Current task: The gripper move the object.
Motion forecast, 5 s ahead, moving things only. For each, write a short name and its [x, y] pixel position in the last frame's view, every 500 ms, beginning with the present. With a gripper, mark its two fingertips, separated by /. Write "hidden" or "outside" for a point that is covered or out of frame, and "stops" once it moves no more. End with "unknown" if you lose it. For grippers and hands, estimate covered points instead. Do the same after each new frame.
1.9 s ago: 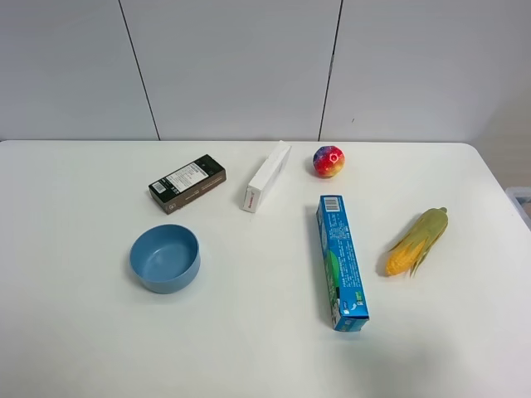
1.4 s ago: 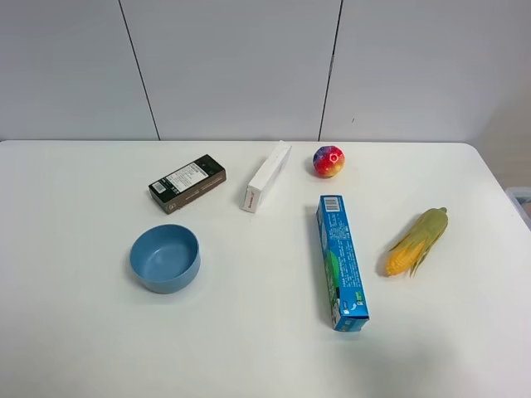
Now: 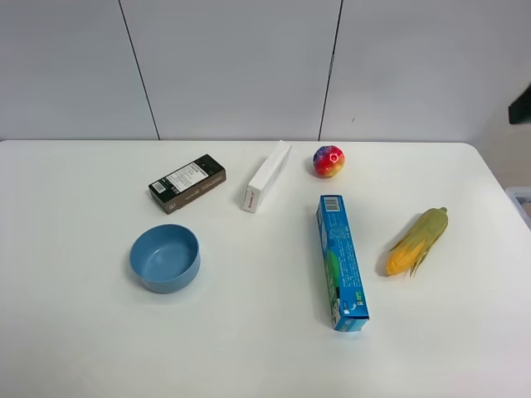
multicolored dimpled ball: [329, 162] [329, 162] [329, 162] [329, 162] [329, 162] [329, 162] [329, 162] [334, 138] [339, 109] [339, 81] [197, 88]
black robot gripper: [510, 123]/[529, 112] [425, 112]/[464, 99] [353, 114]/[404, 98] [326, 149]/[371, 134] [313, 169]/[355, 155] [309, 167]/[348, 154] [309, 172]/[343, 159] [312, 151]/[348, 136] [317, 124]/[355, 107] [316, 99]/[356, 80] [187, 121]/[216, 93]

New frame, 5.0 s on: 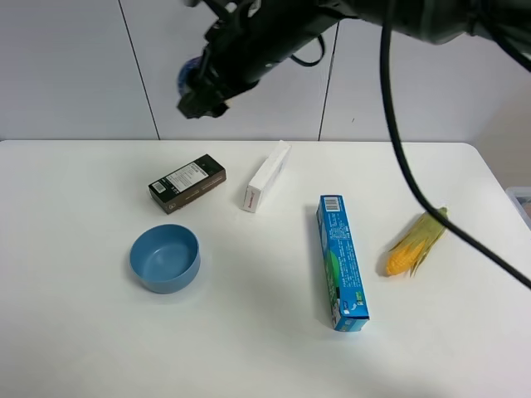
multicolored dimpled ball: [202, 81] [145, 160] [134, 208] [159, 234] [163, 233] [171, 249] [166, 256] [156, 259] stops
black robot gripper: [191, 115]/[221, 87] [138, 191]/[163, 160] [128, 236]/[150, 203] [152, 257]/[172, 225] [155, 256]/[175, 224] [152, 261]/[185, 218] [140, 244]/[186, 196] [125, 217]/[182, 169] [158, 154]/[212, 102] [216, 153]/[270, 102] [366, 99]/[430, 73]

